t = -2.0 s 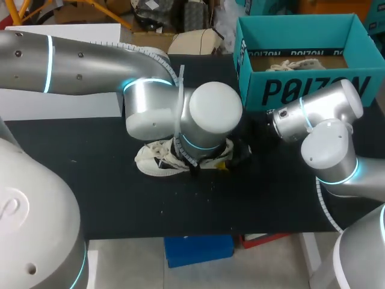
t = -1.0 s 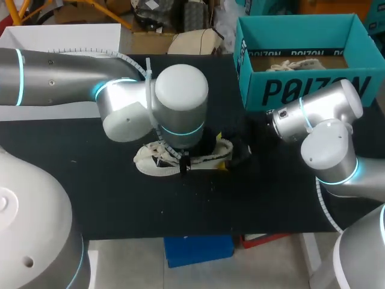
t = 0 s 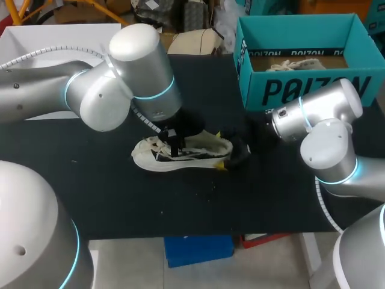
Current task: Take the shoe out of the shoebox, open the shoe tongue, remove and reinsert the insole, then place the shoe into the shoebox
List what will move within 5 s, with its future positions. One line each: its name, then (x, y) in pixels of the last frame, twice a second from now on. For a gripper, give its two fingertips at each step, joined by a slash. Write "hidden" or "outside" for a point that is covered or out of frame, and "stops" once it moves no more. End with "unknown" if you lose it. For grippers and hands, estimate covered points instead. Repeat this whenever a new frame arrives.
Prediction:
robot's left gripper: (185, 157)/(185, 158) (186, 157)/(186, 157) (185, 155)/(185, 156) (185, 156)/(185, 157) (187, 157)/(187, 157) (188, 158)/(188, 158) (186, 158)/(186, 158) (193, 153)/(191, 164) (188, 147)/(188, 148) (193, 146)/(193, 146) (194, 147)/(194, 147)

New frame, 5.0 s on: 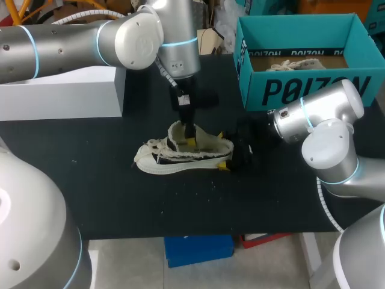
robot's left gripper: (194, 147)/(194, 147) (195, 156)/(195, 156) (196, 162)/(196, 162) (196, 161)/(196, 164) (194, 159)/(194, 165) (192, 159)/(193, 165) (190, 158)/(190, 163) (191, 162)/(191, 163) (193, 164)/(193, 165) (192, 162)/(191, 163) (193, 157)/(193, 158)

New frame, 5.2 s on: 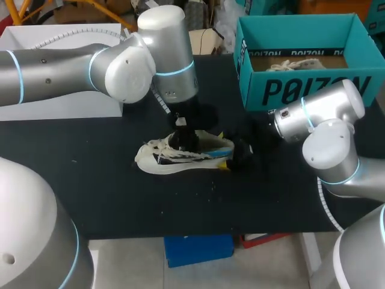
blue insole: (189, 155) (189, 156) (191, 155) (193, 154) (195, 153) (212, 124) (225, 99) (224, 91) (223, 82) (222, 78) (220, 79)
robot's left gripper: (196, 156)/(195, 159) (202, 150)/(197, 165) (208, 151)/(205, 163) (215, 151)/(213, 160) (219, 155)/(218, 157) (222, 138)/(222, 140) (239, 78)/(238, 80) (227, 68)/(226, 69) (228, 58)/(227, 60) (221, 53)/(220, 54) (211, 60)/(210, 61)

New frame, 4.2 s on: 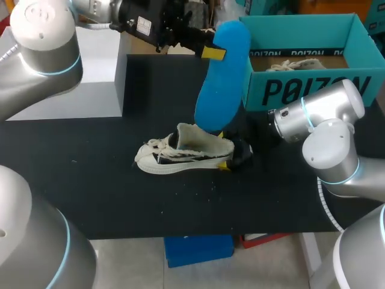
robot's left gripper: (225, 53)/(224, 55) (216, 56)/(215, 57) (210, 58)/(209, 59) (211, 51)/(210, 53) stops
robot's right gripper: (216, 165)/(215, 144) (216, 165)/(215, 144) (216, 165)/(215, 144) (216, 165)/(215, 144) (221, 167)/(218, 143) (238, 169)/(232, 144) (238, 166)/(229, 143) (229, 160)/(224, 138) (224, 162)/(223, 139) (225, 158)/(222, 134) (224, 158)/(220, 135)

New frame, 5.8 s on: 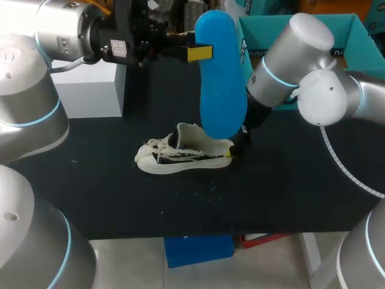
black and white canvas shoe: (184, 152) (184, 152) (184, 152) (184, 152) (184, 152) (184, 152) (184, 152) (184, 152) (184, 152) (189, 140) (201, 121)
robot's right gripper: (225, 156)/(221, 132) (230, 158)/(227, 135) (232, 159)/(230, 137) (232, 161)/(230, 139) (233, 151)/(231, 128) (220, 149)/(217, 125) (205, 149)/(200, 128) (195, 149)/(192, 132) (192, 142)/(192, 141) (191, 138)/(191, 137) (214, 104)/(214, 103)

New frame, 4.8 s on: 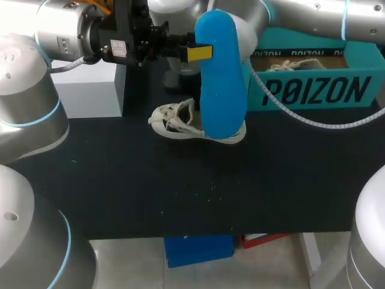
black and white canvas shoe: (197, 122) (207, 118) (208, 117) (206, 116) (206, 125) (211, 126) stops
robot's right gripper: (204, 112)/(204, 111) (219, 106)/(220, 105) (218, 110)/(219, 110) (216, 116)/(217, 116) (209, 133)/(210, 133) (218, 134)/(219, 134) (220, 137)/(221, 137) (212, 123)/(226, 126) (216, 100)/(245, 111) (226, 97)/(250, 113) (236, 88)/(250, 110)

